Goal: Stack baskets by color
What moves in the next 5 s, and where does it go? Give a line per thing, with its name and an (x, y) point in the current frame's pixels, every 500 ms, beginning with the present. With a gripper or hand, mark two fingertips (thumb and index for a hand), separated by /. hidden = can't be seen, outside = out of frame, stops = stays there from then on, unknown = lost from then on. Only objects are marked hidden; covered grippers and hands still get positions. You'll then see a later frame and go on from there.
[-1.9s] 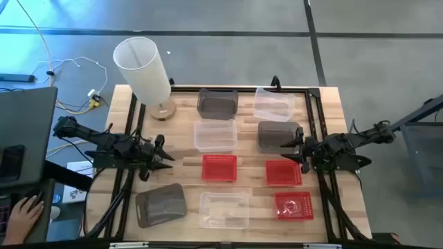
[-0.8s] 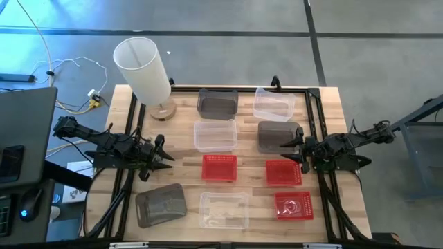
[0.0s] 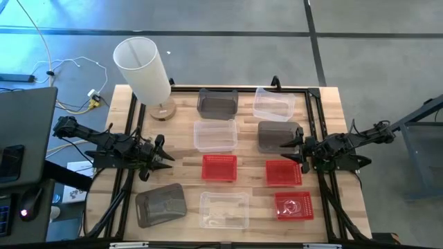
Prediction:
robot's left gripper: (175, 162)/(172, 168) (175, 162)/(172, 168) (175, 162)/(172, 168) (175, 161)/(173, 167) (175, 161)/(173, 167) (174, 162)/(171, 168) (173, 153)/(171, 159) (176, 150)/(175, 156) (172, 156)/(171, 162) (166, 172)/(166, 178) (161, 183)/(161, 189)

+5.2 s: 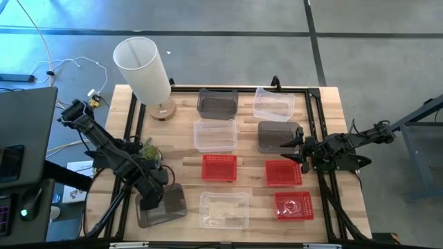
gray translucent basket: (161, 205) (161, 205) (161, 205) (163, 206) (166, 207) (174, 194) (185, 171) (198, 145) (211, 118) (219, 97) (220, 89)
robot's left gripper: (156, 187)/(156, 193) (146, 191)/(147, 197) (145, 190)/(146, 196) (145, 193)/(145, 194) (148, 193)/(148, 193) (154, 185)/(154, 185) (168, 156)/(168, 156) (182, 128)/(182, 128) (195, 100)/(195, 100) (205, 78)/(205, 78) (206, 70)/(206, 70)

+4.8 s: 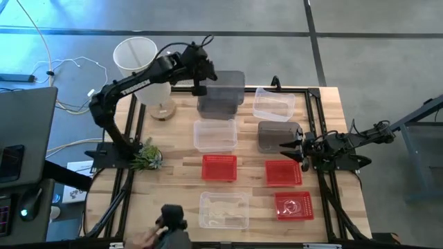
gray translucent basket: (221, 89) (217, 89) (217, 96) (217, 99) (217, 101) (216, 101) (217, 101) (219, 97) (218, 96) (218, 101) (219, 103)
human hand: (160, 235)/(161, 223) (160, 224)/(161, 212) (162, 223)/(164, 211) (164, 223)/(166, 210) (165, 223)/(167, 210) (166, 223)/(167, 210) (166, 222)/(167, 210) (165, 221)/(166, 209) (163, 222)/(164, 209) (166, 223)/(167, 210) (168, 222)/(170, 210)
robot's left gripper: (206, 71)/(206, 71) (205, 74)/(205, 74) (205, 79)/(205, 79) (205, 83)/(205, 83) (205, 85)/(205, 85) (206, 83)/(205, 86) (205, 84)/(205, 84) (208, 81)/(208, 81) (205, 81)/(205, 81) (207, 84)/(207, 84) (208, 89)/(208, 89)

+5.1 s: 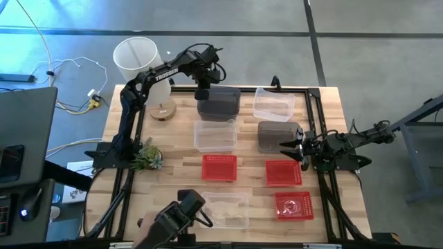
robot's left gripper: (207, 88)/(207, 89) (206, 81)/(206, 86) (210, 78)/(211, 83) (215, 94)/(214, 100) (210, 115)/(210, 121) (206, 123)/(206, 129) (202, 129)/(202, 135) (194, 134)/(194, 141) (189, 130)/(190, 137) stops
robot's right gripper: (281, 151)/(280, 145) (280, 147)/(280, 141) (282, 140)/(282, 134) (287, 138)/(286, 131) (292, 132)/(292, 125) (285, 129)/(286, 122) (267, 140)/(268, 132) (248, 148)/(250, 140) (231, 149)/(231, 142) (227, 151)/(227, 144) (226, 150)/(227, 143)

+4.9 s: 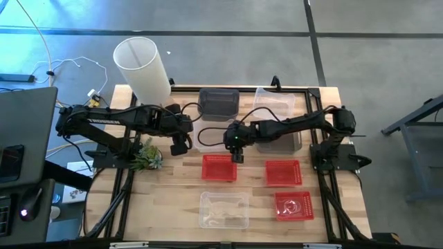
clear plastic basket: (215, 136) (215, 136) (216, 135) (230, 124) (246, 111) (263, 100) (273, 98) (276, 99) stops
robot's right gripper: (226, 150)/(227, 143) (227, 150)/(227, 146) (228, 151)/(228, 151) (233, 149)/(233, 149) (251, 131)/(251, 131) (270, 123)/(270, 123) (279, 118)/(279, 118) (283, 113)/(283, 113) (284, 113)/(284, 113) (283, 115)/(283, 115) (282, 115)/(283, 112)

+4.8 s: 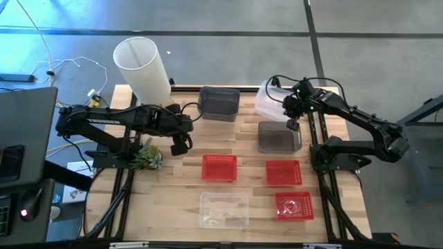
robot's left gripper: (187, 128)/(188, 134) (188, 130)/(189, 137) (188, 132)/(188, 138) (188, 137)/(189, 144) (191, 145)/(191, 152) (191, 142)/(191, 149) stops
robot's right gripper: (282, 114)/(283, 113) (281, 111)/(283, 106) (282, 125)/(283, 120) (279, 131)/(281, 126) (276, 144)/(278, 139) (276, 155)/(277, 149) (272, 154)/(274, 148) (264, 153)/(265, 148) (264, 151)/(266, 146) (267, 152)/(269, 147) (269, 152)/(270, 150)

